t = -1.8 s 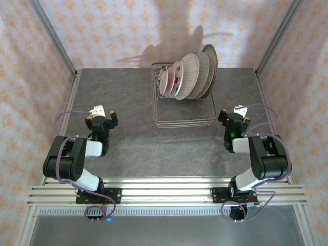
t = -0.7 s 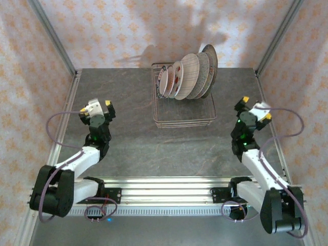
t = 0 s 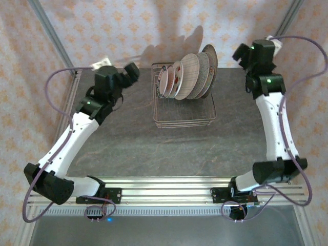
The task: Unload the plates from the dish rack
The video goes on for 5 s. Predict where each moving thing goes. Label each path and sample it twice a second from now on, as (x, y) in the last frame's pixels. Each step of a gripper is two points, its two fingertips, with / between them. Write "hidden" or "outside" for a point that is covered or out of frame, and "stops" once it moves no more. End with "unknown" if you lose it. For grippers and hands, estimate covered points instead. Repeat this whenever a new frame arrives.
robot's left gripper: (113, 76)/(130, 66) (132, 86)/(150, 82) (135, 89)/(153, 86) (138, 90)/(156, 89) (139, 87)/(156, 85) stops
robot's right gripper: (245, 50)/(264, 63) (223, 43)/(241, 49) (218, 52)/(232, 56) (214, 56)/(225, 59) (212, 58)/(221, 60) (212, 57)/(219, 58) (211, 59)/(217, 60) (212, 58)/(217, 59) stops

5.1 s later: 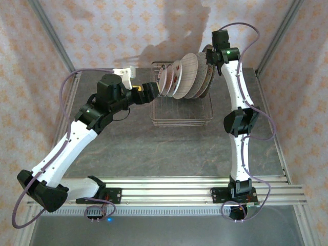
large speckled beige plate with dark rim: (206, 71) (206, 71) (206, 71) (206, 69) (207, 69) (209, 70) (210, 70) (218, 63) (227, 51) (245, 53) (244, 66)
robot's left gripper: (141, 88)/(157, 86) (141, 88)/(157, 86) (141, 88)/(157, 86) (142, 87)/(158, 85) (143, 87)/(159, 84) (144, 86)/(159, 83) (144, 86)/(159, 84) (145, 86)/(159, 83) (146, 86)/(160, 83) (159, 87)/(171, 83) (184, 101)/(193, 94)
robot's right gripper: (213, 58)/(215, 58) (214, 57)/(216, 57) (214, 57)/(215, 57) (214, 54)/(216, 54) (215, 53)/(216, 52) (218, 53)/(219, 53) (220, 53)/(221, 53) (229, 41)/(230, 41) (243, 31)/(245, 31) (266, 36)/(268, 37) (285, 61)/(287, 62)

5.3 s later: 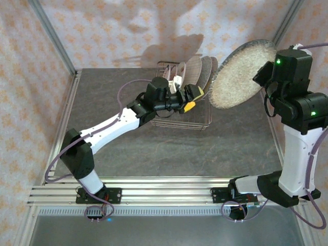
large speckled beige plate with dark rim: (243, 74) (227, 76) (214, 75) (208, 71) (202, 67) (185, 60) (160, 56) (130, 64) (111, 78) (106, 85) (106, 87)
robot's left gripper: (195, 102)/(202, 93) (197, 98)/(202, 89) (194, 92)/(195, 86) (190, 85)/(190, 84) (183, 80)/(183, 79) (170, 73)/(170, 72) (145, 68)/(145, 67) (116, 79)/(115, 78) (101, 93)/(101, 91) (99, 97)/(99, 95) (98, 97)/(97, 95)
robot's right gripper: (269, 68)/(271, 69) (250, 71)/(251, 73) (242, 71)/(244, 72) (239, 71)/(240, 72) (229, 59)/(234, 67) (228, 49)/(236, 61) (208, 56)/(221, 59) (179, 80)/(193, 72) (168, 86)/(183, 75) (160, 87)/(176, 75) (159, 88)/(175, 76)

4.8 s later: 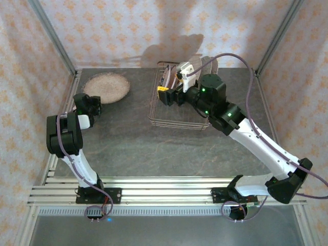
robot's left gripper: (99, 99)/(99, 97) (99, 97)/(99, 95) (100, 97)/(100, 96) (101, 98)/(100, 92) (102, 103)/(102, 92) (101, 108)/(103, 95) (98, 111)/(100, 96) (111, 101)/(118, 86) (144, 94)/(158, 84) (161, 93)/(177, 94) (163, 90)/(180, 95)
robot's right gripper: (159, 88)/(175, 76) (158, 88)/(174, 76) (157, 88)/(174, 76) (157, 87)/(174, 76) (158, 87)/(174, 75) (161, 86)/(178, 74) (163, 84)/(181, 74) (211, 50)/(230, 56) (224, 59)/(239, 66) (219, 68)/(229, 72) (217, 69)/(223, 72)

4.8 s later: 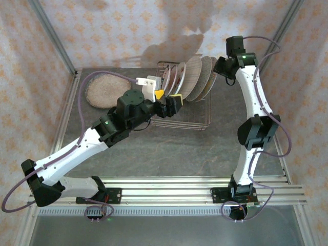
multicolored patterned plate: (206, 79) (206, 79) (206, 79) (206, 79) (206, 79) (207, 77) (208, 75) (219, 67) (223, 78) (228, 89) (228, 98)
robot's left gripper: (163, 91)/(180, 96) (163, 90)/(180, 95) (164, 90)/(181, 95) (164, 90)/(181, 95) (164, 90)/(181, 95) (165, 90)/(182, 94) (165, 90)/(182, 94) (166, 90)/(182, 94) (170, 93)/(187, 96) (180, 105)/(194, 101) (188, 117)/(199, 109)
robot's right gripper: (218, 69)/(226, 73) (215, 70)/(220, 72) (214, 70)/(217, 71) (214, 70)/(216, 71) (216, 71)/(217, 71) (219, 69)/(219, 69) (220, 68)/(220, 68) (231, 61)/(231, 61) (244, 65)/(244, 65) (250, 80)/(250, 80) (248, 101)/(248, 101)

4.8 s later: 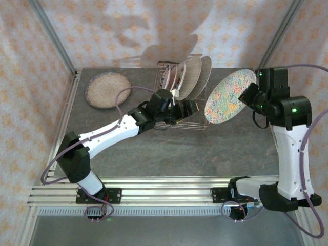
multicolored patterned plate: (231, 96) (223, 101) (216, 105) (213, 107) (210, 105) (199, 95) (174, 83) (153, 76) (139, 76) (126, 77) (113, 78)
robot's left gripper: (185, 115)/(197, 108) (192, 121)/(199, 112) (194, 116)/(196, 110) (191, 107)/(191, 107) (189, 108)/(189, 107) (176, 96)/(176, 95) (152, 87)/(152, 87) (133, 83)/(133, 82) (123, 86)/(123, 85) (111, 86)/(111, 86) (101, 88)/(101, 88)
robot's right gripper: (249, 95)/(249, 95) (245, 105)/(245, 105) (238, 109)/(238, 110) (235, 112)/(235, 112) (230, 106)/(236, 116) (229, 99)/(239, 109) (203, 95)/(216, 95) (183, 97)/(197, 91) (168, 102)/(182, 92) (165, 97)/(180, 86) (160, 97)/(175, 87)

